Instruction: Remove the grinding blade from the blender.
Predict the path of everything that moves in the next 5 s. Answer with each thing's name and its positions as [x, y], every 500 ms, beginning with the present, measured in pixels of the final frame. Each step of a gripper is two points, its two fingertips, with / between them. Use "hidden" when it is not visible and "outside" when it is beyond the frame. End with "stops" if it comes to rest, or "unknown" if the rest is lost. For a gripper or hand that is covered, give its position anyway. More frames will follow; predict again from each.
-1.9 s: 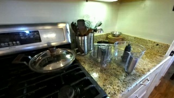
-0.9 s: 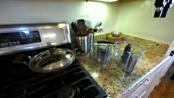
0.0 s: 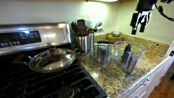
black blender blade: [126, 53] [126, 53] [126, 53] [126, 53] [126, 53] [126, 53] [126, 53] [126, 53] [126, 53] [126, 53] [129, 49]
gripper: [141, 32]/[134, 34] [136, 35]/[128, 37] [131, 41]/[123, 43] [131, 42]/[122, 44] [133, 41]/[124, 43] [133, 44]/[125, 46] [132, 47]/[125, 48] [131, 49]/[124, 51] [130, 49]/[123, 50] [129, 49]/[125, 49] [132, 46]/[127, 46]

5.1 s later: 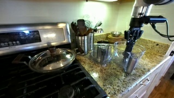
black blender blade: [129, 48] [132, 42] [131, 37] [135, 26] [142, 29] [139, 37] [136, 46] [136, 50] stops
gripper: [132, 45]/[128, 45] [136, 37]/[132, 37] [135, 32]/[130, 32] [140, 21]/[135, 21] [146, 25]/[141, 24] [143, 35]/[139, 34] [140, 43]/[136, 42] [140, 46]/[135, 45] [145, 39]/[135, 38] [150, 29]/[139, 28] [148, 28]/[138, 27]

